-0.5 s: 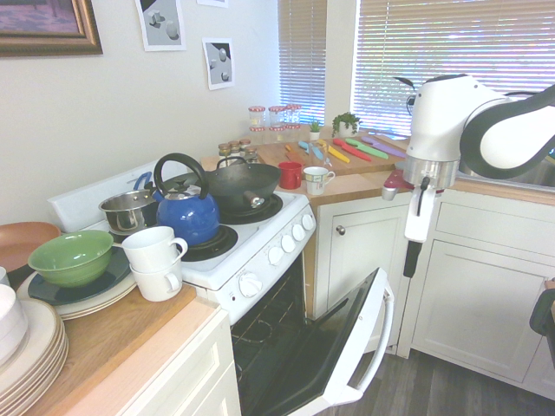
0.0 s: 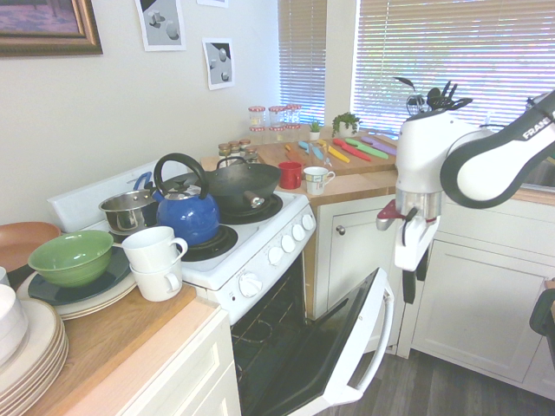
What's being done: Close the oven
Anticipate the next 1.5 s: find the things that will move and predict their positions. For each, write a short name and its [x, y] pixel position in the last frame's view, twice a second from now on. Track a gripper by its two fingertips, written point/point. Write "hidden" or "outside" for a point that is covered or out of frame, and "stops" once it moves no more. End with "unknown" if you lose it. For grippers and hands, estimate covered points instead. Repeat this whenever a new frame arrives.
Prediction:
white oven door with glass window: [321, 354] [321, 354] [318, 355] [305, 361]
robot gripper: [408, 303]/[421, 280] [396, 345]/[409, 321] [379, 357]/[390, 336] [341, 353]/[355, 331]

